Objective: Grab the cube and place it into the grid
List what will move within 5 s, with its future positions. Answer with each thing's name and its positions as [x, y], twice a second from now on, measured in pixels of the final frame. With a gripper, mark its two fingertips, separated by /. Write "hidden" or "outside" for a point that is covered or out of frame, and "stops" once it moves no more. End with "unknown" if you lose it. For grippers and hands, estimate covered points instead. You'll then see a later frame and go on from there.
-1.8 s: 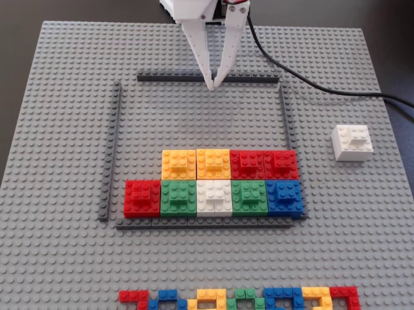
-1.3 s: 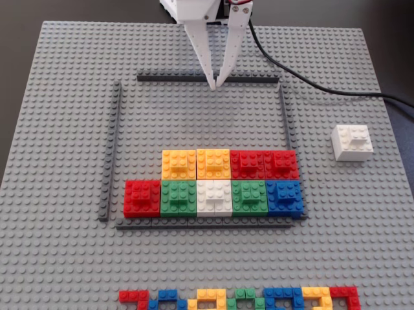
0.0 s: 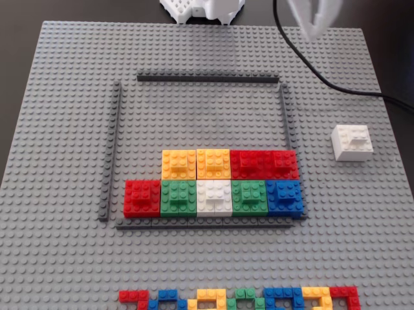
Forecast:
white Lego cube: [352, 143] [352, 143] [352, 143] [352, 143] [352, 143] [352, 143] [351, 144] [350, 142] [364, 124] [313, 101] [261, 78]
white robot gripper: [309, 39]/[314, 37] [338, 77]/[371, 74] [357, 108]/[408, 107] [358, 123]/[410, 123] [348, 132]/[396, 133] [341, 139]/[383, 140] [345, 137]/[372, 138] [345, 136]/[367, 136] [360, 116]/[382, 116] [305, 90]/[331, 90] [250, 64]/[279, 65]

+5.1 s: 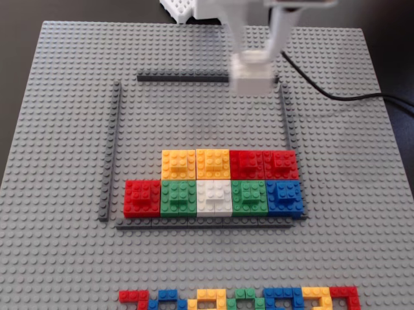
white Lego cube: [251, 73] [175, 87] [145, 111] [144, 135] [137, 137] [140, 147] [139, 159] [141, 163] [143, 165] stops
white robot gripper: [239, 59]/[268, 59] [162, 74]/[190, 76] [133, 101]/[158, 103] [132, 128]/[155, 129] [125, 130]/[149, 132] [128, 140]/[152, 141] [128, 152]/[152, 153] [130, 157]/[159, 158] [131, 159]/[162, 161] [132, 160]/[163, 165] [131, 160]/[163, 170]

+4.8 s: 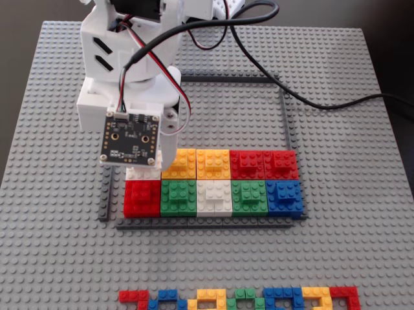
white robot gripper: [131, 160]/[163, 169] [131, 161]/[164, 171] [128, 158]/[155, 161] [149, 116]/[162, 114] [196, 67]/[201, 64] [211, 68]/[217, 65] [215, 84]/[220, 81] [215, 89]/[220, 87] [216, 85]/[221, 83] stops

